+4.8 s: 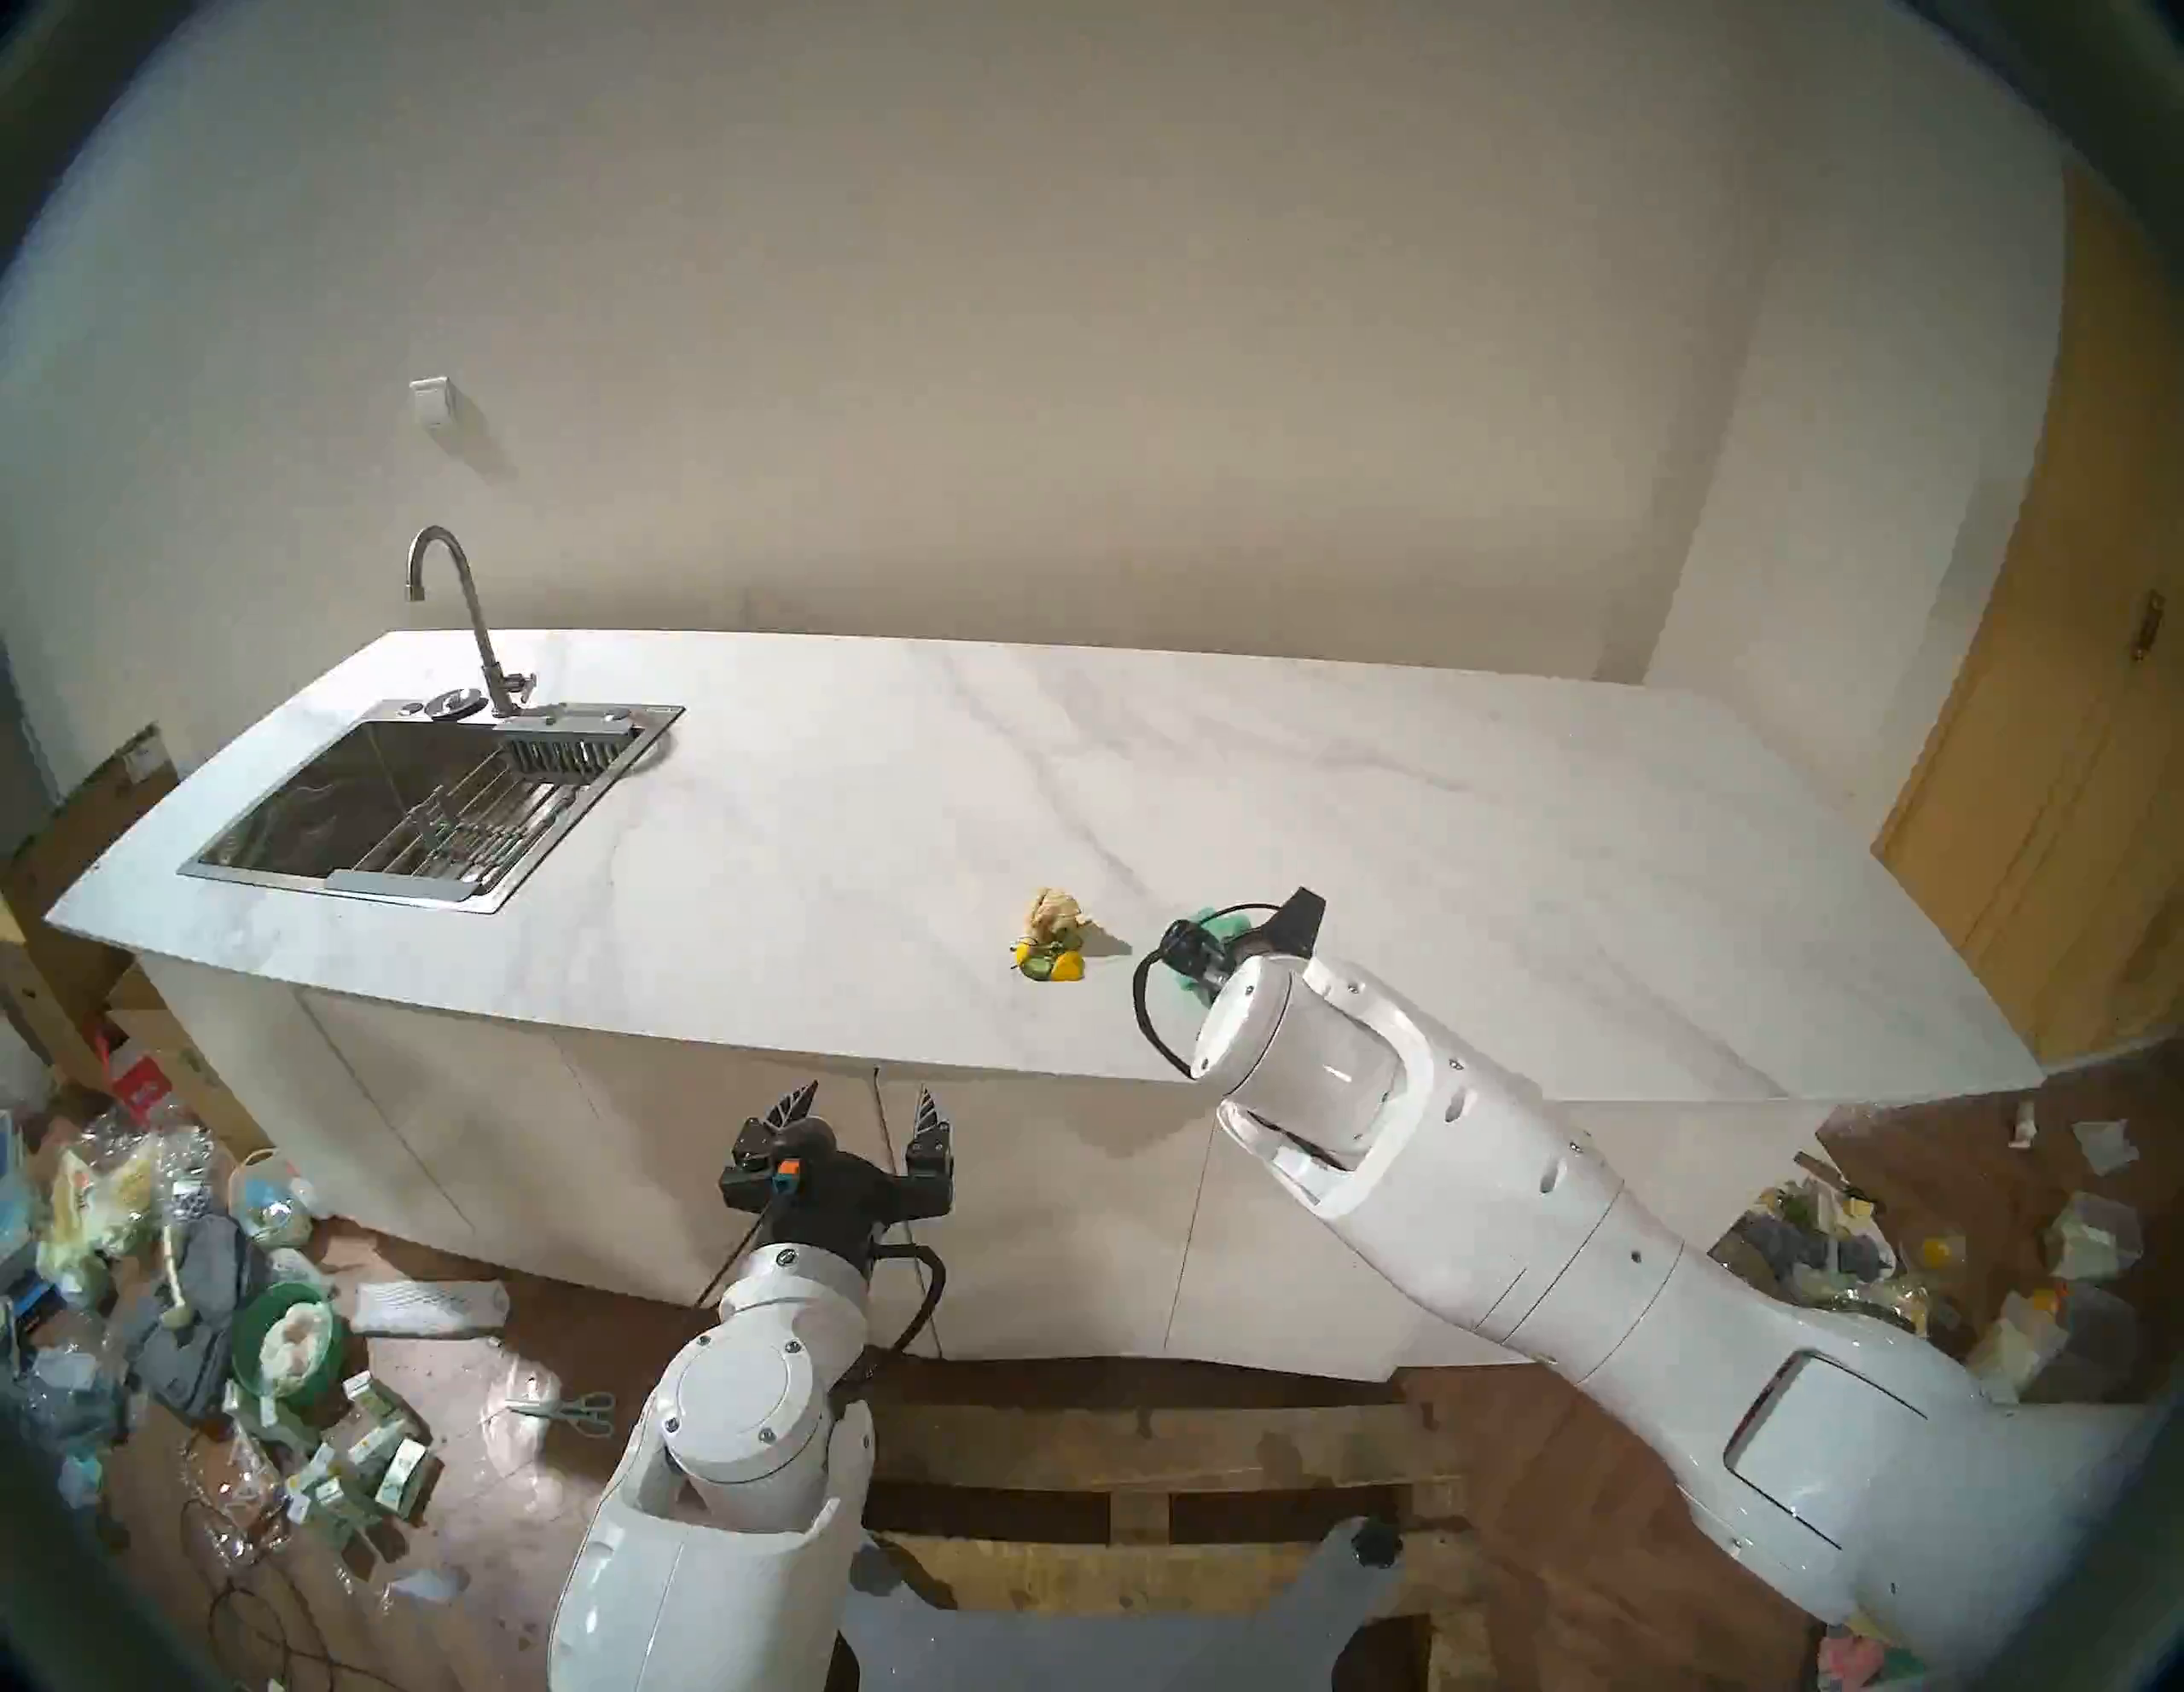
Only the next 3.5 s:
green cloth: (1222, 952) (1313, 900) (1368, 916) (1374, 940) stops
robot's right gripper: (1239, 959)/(1237, 962) (1341, 895)/(1339, 898) (1397, 936)/(1394, 938) (1392, 945)/(1358, 976) (1439, 911)/(1379, 975) (1465, 921)/(1403, 985) (1554, 875)/(1475, 921) (1581, 848)/(1489, 877)

